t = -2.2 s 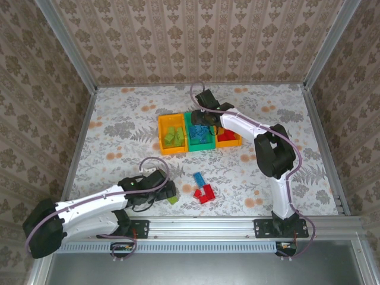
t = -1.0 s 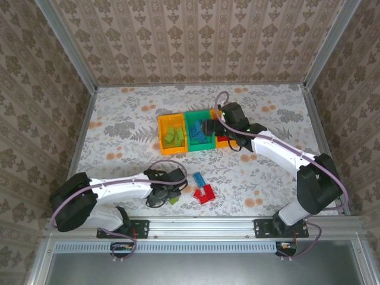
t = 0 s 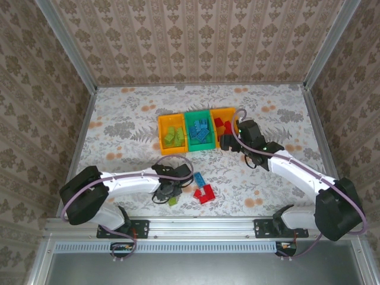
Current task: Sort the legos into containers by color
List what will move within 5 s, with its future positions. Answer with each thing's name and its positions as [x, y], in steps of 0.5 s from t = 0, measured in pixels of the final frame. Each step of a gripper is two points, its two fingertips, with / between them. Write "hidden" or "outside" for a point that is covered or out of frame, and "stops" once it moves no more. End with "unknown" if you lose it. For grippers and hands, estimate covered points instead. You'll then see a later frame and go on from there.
lime green lego brick: [173, 200] [173, 195] [178, 155] [173, 128] stops
blue lego brick: [199, 179] [199, 179] [199, 179] [199, 179] [199, 179] [199, 181] hidden hidden [198, 125] stops
robot's left gripper: [165, 193]/[172, 191] [166, 190]/[173, 188] [172, 149]/[178, 147] [166, 124]/[172, 123] [162, 122]/[177, 120] [151, 130]/[172, 128] [140, 140]/[162, 137] [140, 151]/[161, 148] [153, 163]/[174, 165] [155, 167]/[176, 169] [153, 167]/[174, 168]
robot's right gripper: [224, 139]/[244, 139] [228, 149]/[248, 148] [226, 161]/[244, 160] [217, 171]/[234, 168] [202, 175]/[220, 169] [192, 177]/[206, 170] [195, 176]/[202, 172] [201, 129]/[207, 129] [195, 118]/[205, 117] [193, 129]/[210, 127] [204, 175]/[219, 169]

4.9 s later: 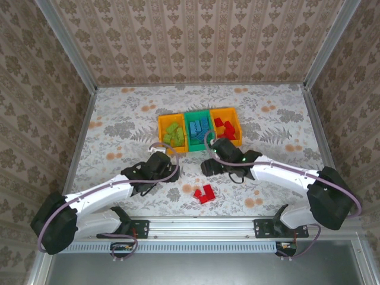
long red lego brick: [209, 192] [209, 192] [209, 192] [215, 192] [222, 191] [227, 190] [229, 185] [226, 164] [222, 142] [219, 125] [219, 125]
robot's left gripper: [153, 167]/[174, 169] [153, 168]/[174, 169] [153, 169]/[173, 169] [153, 169]/[173, 169] [153, 169]/[174, 169] [153, 169]/[174, 169] [153, 170]/[174, 170] [158, 170]/[179, 171] [167, 174]/[186, 178] [164, 172]/[184, 177] [159, 173]/[179, 175]
robot's right gripper: [205, 167]/[220, 161] [201, 187]/[215, 182] [203, 190]/[217, 186] [210, 189]/[222, 185] [219, 187]/[231, 185] [222, 189]/[233, 187] [227, 183]/[234, 182] [227, 130]/[234, 131] [222, 122]/[235, 123] [211, 155]/[228, 152] [202, 195]/[218, 188]

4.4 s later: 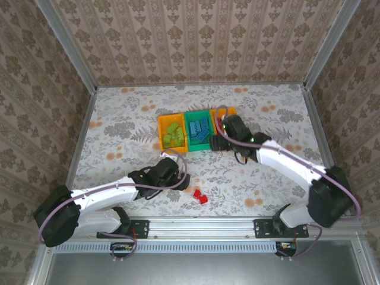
small red lego brick: [203, 199] hidden hidden hidden hidden hidden [224, 131] [224, 131] [224, 131] hidden [224, 131]
robot's left gripper: [166, 172]/[185, 177] [159, 172]/[179, 174] [158, 174]/[179, 176] [158, 174]/[179, 176] [167, 176]/[187, 180] [183, 183]/[202, 191] [187, 187]/[202, 193] [195, 190]/[200, 192] [208, 168]/[212, 170] [226, 126]/[230, 127] [225, 123]/[229, 124]
robot's right gripper: [214, 142]/[230, 139] [204, 193]/[220, 186] [197, 203]/[211, 195] [202, 195]/[210, 192] [227, 161]/[234, 161] [227, 126]/[233, 126] [219, 123]/[236, 124] [228, 118]/[247, 120] [247, 147]/[267, 151] [250, 160]/[270, 165] [249, 161]/[269, 167]

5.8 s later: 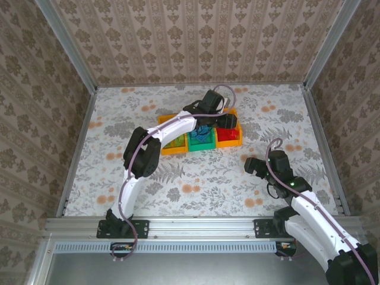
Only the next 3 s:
robot's left gripper: [222, 122]/[234, 123] [212, 123]/[230, 128] [182, 120]/[202, 130] [129, 122]/[152, 126] [110, 139]/[131, 137] stops
robot's right gripper: [249, 162]/[269, 167] [249, 151]/[270, 153] [260, 136]/[281, 137] [254, 131]/[274, 131] stops

